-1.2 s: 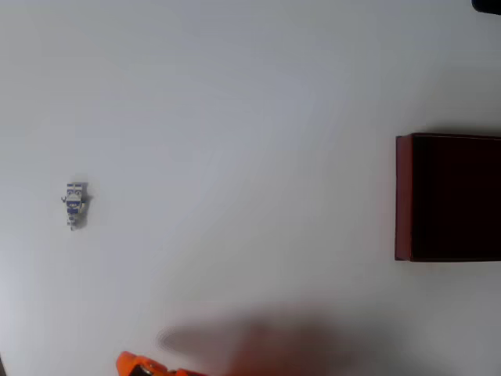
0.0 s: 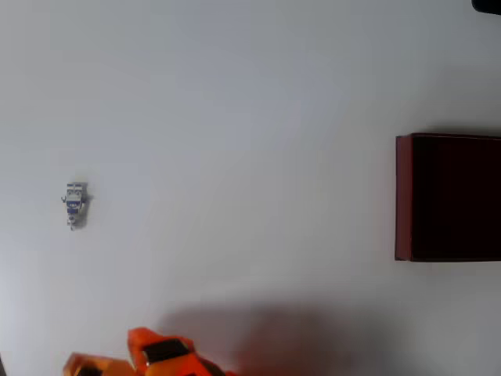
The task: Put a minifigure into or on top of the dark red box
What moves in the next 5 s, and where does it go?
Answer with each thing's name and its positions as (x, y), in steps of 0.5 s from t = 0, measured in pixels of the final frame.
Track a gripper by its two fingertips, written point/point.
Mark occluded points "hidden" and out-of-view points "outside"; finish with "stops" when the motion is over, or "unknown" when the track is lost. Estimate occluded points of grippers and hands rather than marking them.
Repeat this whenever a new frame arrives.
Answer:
white and blue minifigure: (74, 204) (74, 204) (74, 204) (74, 204) (74, 204) (74, 204) (71, 200) (158, 195) (268, 190) (351, 188) (396, 193)
orange robot gripper: outside outside (93, 281)/(116, 286) (77, 248)/(103, 257) (68, 224)/(90, 237) (65, 209)/(87, 213) (64, 202)/(81, 204) (150, 198)/(168, 197) (258, 194)/(279, 189) (297, 216)/(322, 203) (232, 277)/(265, 250)

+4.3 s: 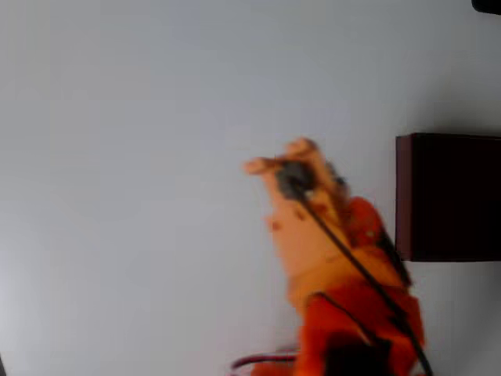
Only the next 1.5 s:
white and blue minifigure: (333, 186) (378, 191) (423, 196) (468, 201)
orange robot gripper: (323, 191)/(345, 185) (258, 253)/(288, 231) (194, 314)/(230, 277) (129, 374)/(172, 324)

